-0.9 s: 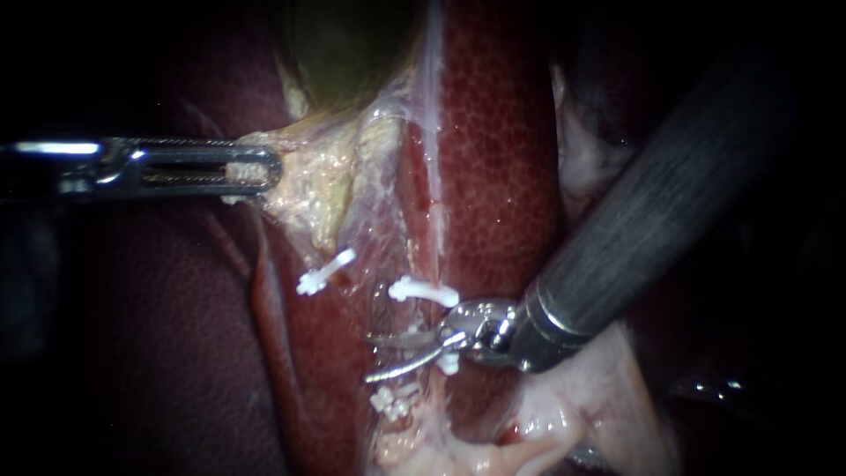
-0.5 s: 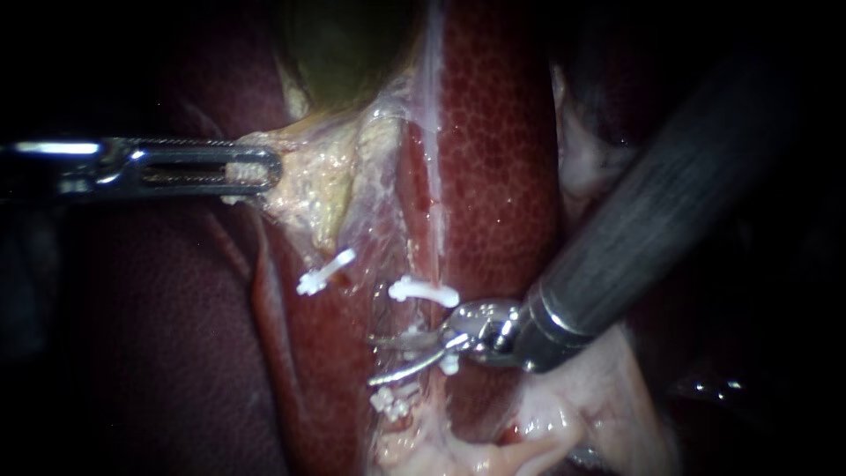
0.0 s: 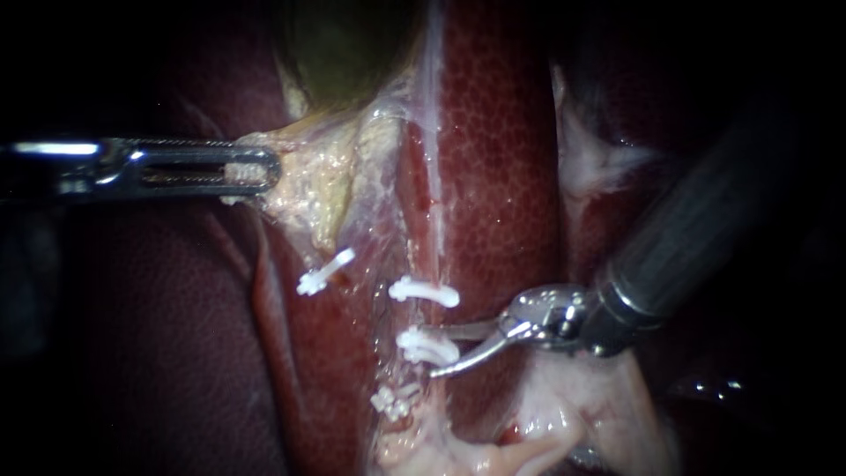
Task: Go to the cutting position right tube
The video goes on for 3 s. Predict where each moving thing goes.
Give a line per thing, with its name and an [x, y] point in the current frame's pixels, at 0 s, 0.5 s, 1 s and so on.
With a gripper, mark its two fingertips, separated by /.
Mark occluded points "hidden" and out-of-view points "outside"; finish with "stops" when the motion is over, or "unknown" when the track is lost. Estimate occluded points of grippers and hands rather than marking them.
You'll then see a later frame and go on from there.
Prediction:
white surgical clip: [423, 291] [423, 291] [417, 297] [411, 304] [402, 308] [401, 313] [406, 322]
pair of white surgical clips: [428, 348] [428, 348] [423, 354] [418, 360] [412, 364] [410, 368] [413, 377]
thin pink tube: [430, 299] [430, 299] [425, 300] [421, 301] [413, 301] [412, 303] [417, 307]
right gripper: [416, 331]/[430, 374] [456, 303]/[464, 349] [426, 310]/[433, 356] [395, 317]/[402, 362] [371, 324]/[375, 369] [364, 331]/[366, 376] [364, 342]/[371, 388]

